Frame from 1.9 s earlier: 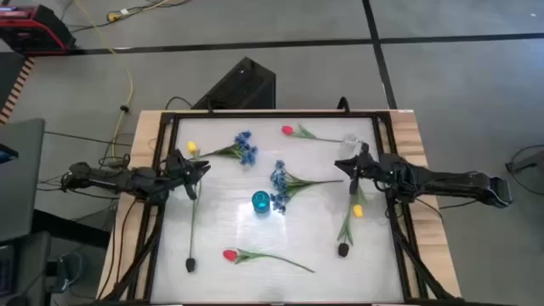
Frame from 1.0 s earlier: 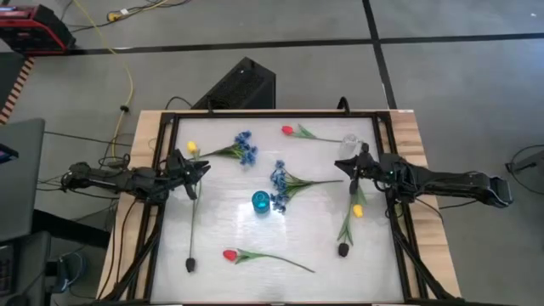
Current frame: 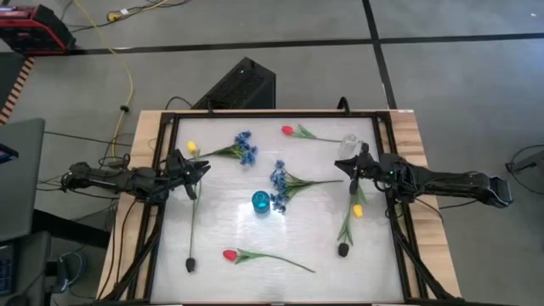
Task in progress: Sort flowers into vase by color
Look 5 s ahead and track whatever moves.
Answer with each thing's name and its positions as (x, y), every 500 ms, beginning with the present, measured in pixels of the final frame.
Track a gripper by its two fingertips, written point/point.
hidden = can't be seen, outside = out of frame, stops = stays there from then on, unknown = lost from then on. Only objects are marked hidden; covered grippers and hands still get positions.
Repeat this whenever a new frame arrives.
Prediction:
blue flower bunch: (298, 184) (298, 184) (298, 184) (298, 184) (298, 185) (298, 185) (298, 185) (284, 174) (262, 155) (251, 163) (255, 166)
robot's right gripper: (334, 163)/(335, 161) (340, 151)/(342, 149) (332, 164)/(332, 162) (306, 193)/(306, 190) (307, 193)/(308, 187) (313, 190)/(314, 179) (316, 189)/(317, 181) (316, 184)/(316, 184) (272, 163)/(272, 163) (251, 182)/(251, 182) (257, 185)/(257, 184)

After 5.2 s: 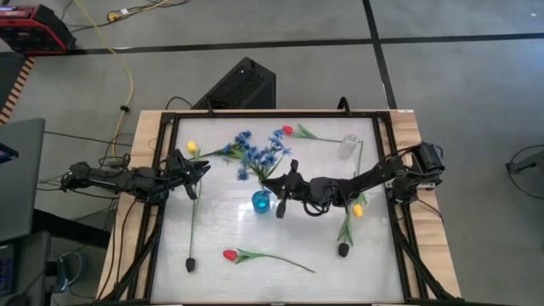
robot's left gripper: (209, 163)/(210, 166) (209, 163)/(210, 166) (209, 163)/(210, 166) (209, 163)/(210, 166) (209, 163)/(210, 166) (209, 163)/(210, 166) (209, 162)/(210, 166) (209, 163)/(210, 166) (209, 163)/(210, 166) (208, 161)/(209, 164) (202, 143)/(205, 145)
robot's right gripper: (261, 181)/(261, 181) (262, 182)/(262, 182) (262, 186)/(262, 185) (262, 186)/(262, 185) (256, 191)/(256, 190) (261, 194)/(264, 186) (284, 200)/(286, 190) (286, 189)/(288, 179) (285, 185)/(288, 175) (287, 183)/(289, 173) (293, 187)/(296, 176)

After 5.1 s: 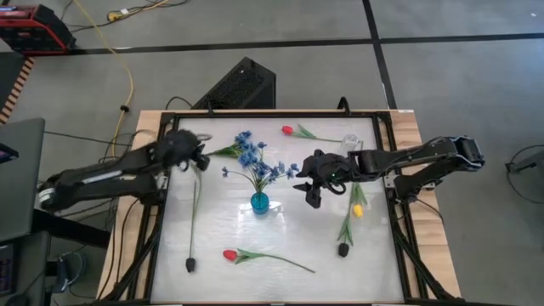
blue flower bunch: (234, 150) (234, 150) (234, 150) (238, 135) (240, 114) (224, 114) (206, 163) (217, 196) (231, 192) (237, 203) (266, 246)
robot's left gripper: (202, 142)/(205, 145) (218, 146)/(221, 152) (213, 148)/(217, 157) (218, 151)/(219, 154) (236, 119)/(236, 119) (226, 120)/(226, 121) (216, 184)/(216, 184) (237, 203)/(236, 204) (241, 197)/(241, 198) (240, 188)/(238, 195) (218, 148)/(221, 158)
robot's right gripper: (294, 188)/(296, 178) (297, 202)/(298, 191) (301, 208)/(303, 197) (302, 214)/(304, 203) (303, 215)/(306, 204) (294, 220)/(294, 208) (271, 225)/(268, 210) (241, 216)/(239, 200) (234, 206)/(234, 194) (239, 202)/(239, 200) (266, 236)/(266, 234)

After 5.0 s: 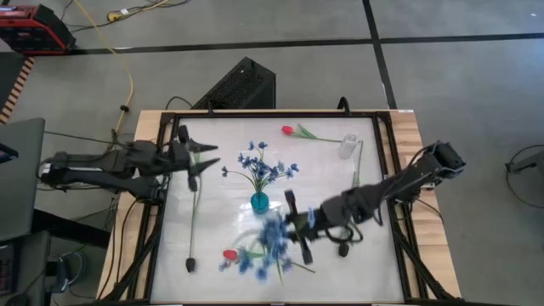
blue flower bunch: (266, 246) (257, 231) (248, 201) (244, 194) (245, 193) (246, 193) (248, 196) (245, 200) stops
robot's right gripper: (266, 236)/(266, 234) (252, 220)/(252, 219) (250, 197)/(251, 195) (251, 193)/(251, 191) (251, 196)/(252, 194) (253, 196)/(255, 192) (257, 209)/(260, 197) (292, 220)/(293, 207) (350, 228)/(342, 217) (355, 224)/(345, 215) (352, 223)/(344, 218)

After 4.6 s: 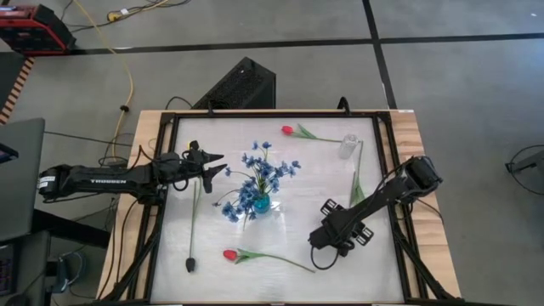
black tulip with leaves: (347, 224) (347, 222) (333, 218) (307, 214) (280, 209) (278, 199) (278, 194) (275, 193) (270, 193) (265, 194) (265, 194)
yellow tulip: (358, 184) (358, 184) (384, 201) stops
robot's right gripper: (355, 223)/(345, 215) (352, 223)/(346, 218) (325, 220)/(324, 219) (273, 231)/(272, 230) (268, 208)/(268, 207) (276, 193)/(276, 192) (273, 193)/(273, 192) (272, 192)/(272, 191) (267, 191)/(267, 190) (264, 194)/(264, 193) (263, 198)/(265, 189)

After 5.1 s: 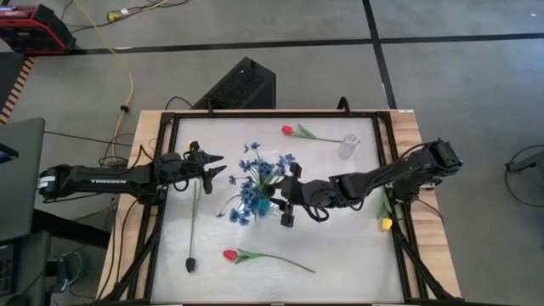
black tulip with bare stem: (192, 231) (192, 231) (192, 231) (192, 231) (192, 232) (192, 233) (191, 234) (200, 243) (212, 259) (232, 261) (250, 263)
robot's left gripper: (224, 158)/(227, 165) (223, 158)/(226, 166) (218, 161)/(221, 168) (200, 191)/(204, 197) (189, 219)/(195, 224) (193, 231)/(199, 235) (192, 234)/(192, 234) (205, 244)/(205, 244) (208, 264)/(208, 264) (228, 265)/(228, 265) (245, 268)/(245, 268)
robot's right gripper: (265, 198)/(267, 187) (278, 206)/(280, 192) (293, 223)/(293, 209) (295, 240)/(292, 225) (298, 240)/(294, 225) (301, 245)/(296, 231) (300, 245)/(295, 231) (300, 245)/(295, 231) (299, 251)/(294, 236) (291, 263)/(285, 248) (275, 267)/(269, 253)

